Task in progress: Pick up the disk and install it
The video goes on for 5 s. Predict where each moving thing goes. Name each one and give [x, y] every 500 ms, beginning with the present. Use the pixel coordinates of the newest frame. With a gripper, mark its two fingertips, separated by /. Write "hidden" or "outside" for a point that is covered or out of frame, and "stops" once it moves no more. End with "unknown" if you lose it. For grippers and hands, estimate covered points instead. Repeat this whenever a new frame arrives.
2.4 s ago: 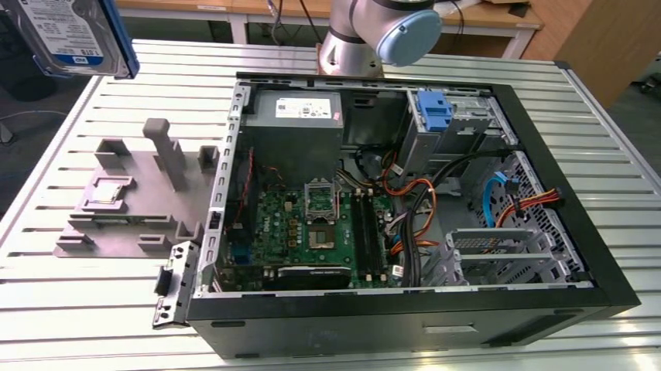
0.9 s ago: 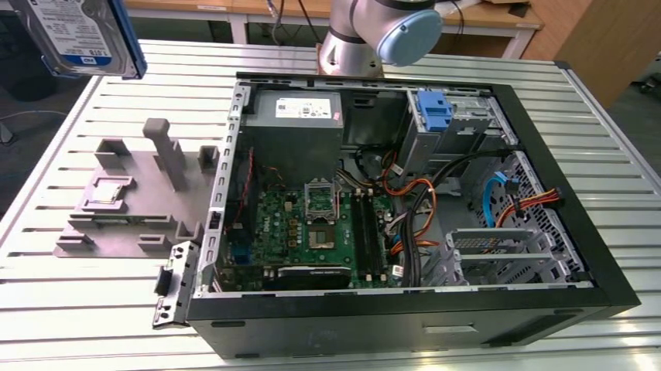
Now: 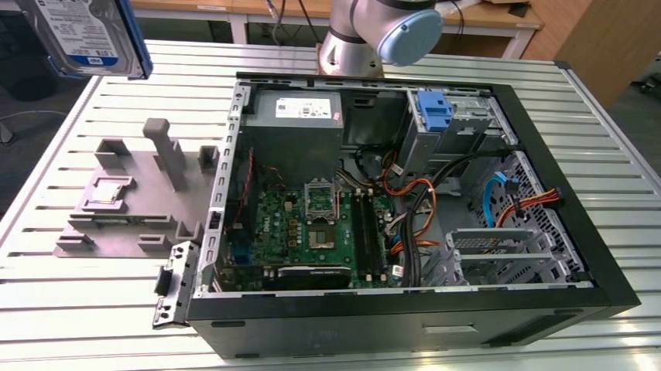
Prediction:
hard disk in blue caddy: [86, 26] [87, 26] [88, 26] [89, 26] [92, 26] [97, 26] [101, 26] [104, 26] [107, 27] stops

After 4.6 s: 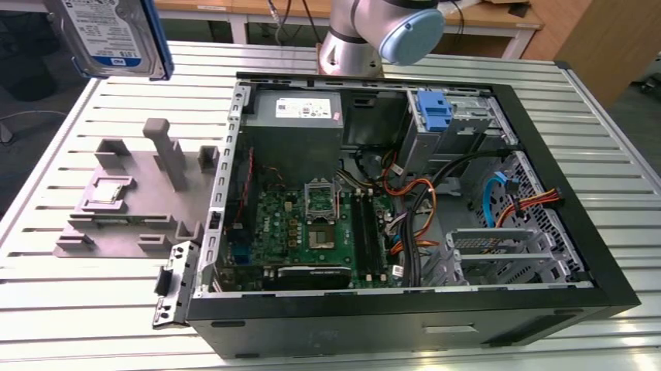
hard disk in blue caddy: [109, 27] [113, 27] [116, 27] [119, 27] [122, 27] [125, 27] [129, 27] [131, 27] [134, 27] [137, 28] [140, 28]

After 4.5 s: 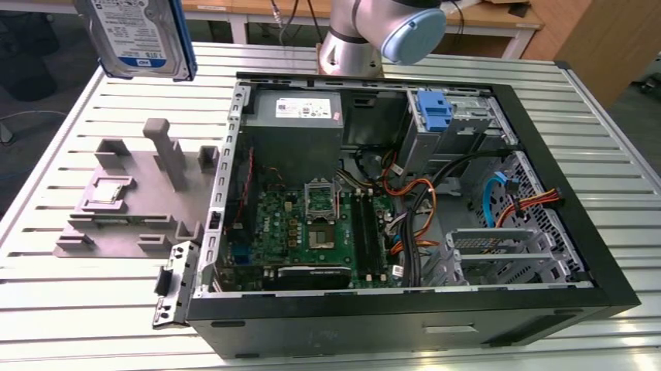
hard disk in blue caddy: [137, 28] [140, 28] [143, 28] [145, 28] [148, 27] [151, 21] [151, 21] [152, 23] [153, 24] [158, 25] [164, 25]

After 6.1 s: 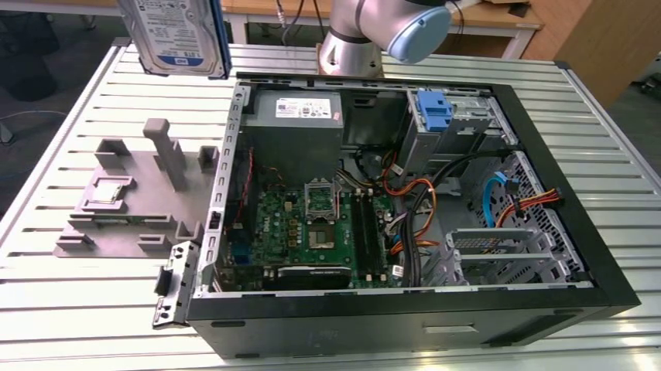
hard disk in blue caddy: [177, 26] [182, 26] [184, 26] [185, 26] [184, 27] [185, 28] [187, 29] [190, 30] [192, 30] [196, 30] [199, 30]

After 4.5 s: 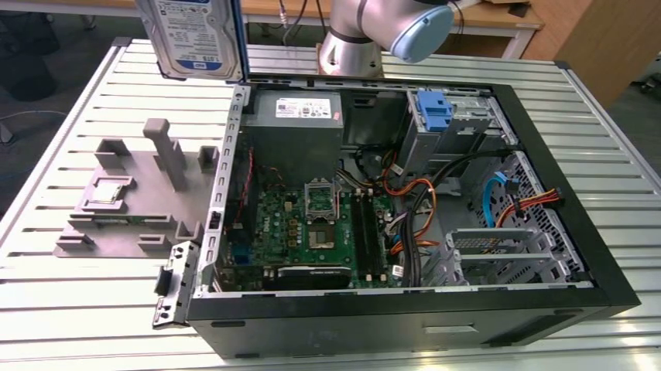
hard disk in blue caddy: [196, 30] [199, 30] [203, 30] [206, 30] [209, 30] [212, 30] [215, 30] [217, 31] stops

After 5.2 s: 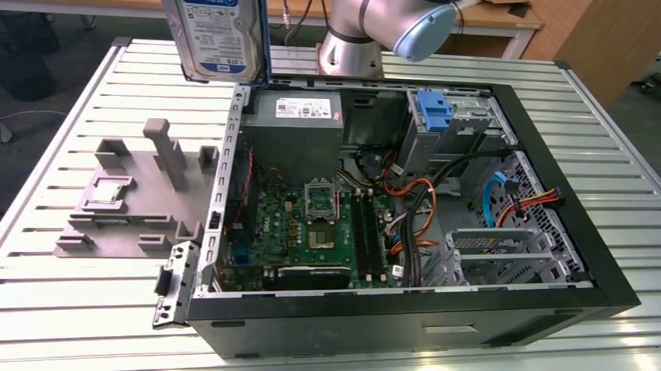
hard disk in blue caddy: [221, 33] [223, 35] [224, 37] [226, 39] [228, 41] [232, 42] [239, 42] [245, 43] [251, 43] [255, 43] [260, 44]
gripper: outside outside [175, 1]/outside [177, 3]/outside [184, 3]/outside [191, 4]/outside [198, 4]/outside [205, 5]/outside [211, 5]/outside [218, 6]/outside [223, 6]/outside

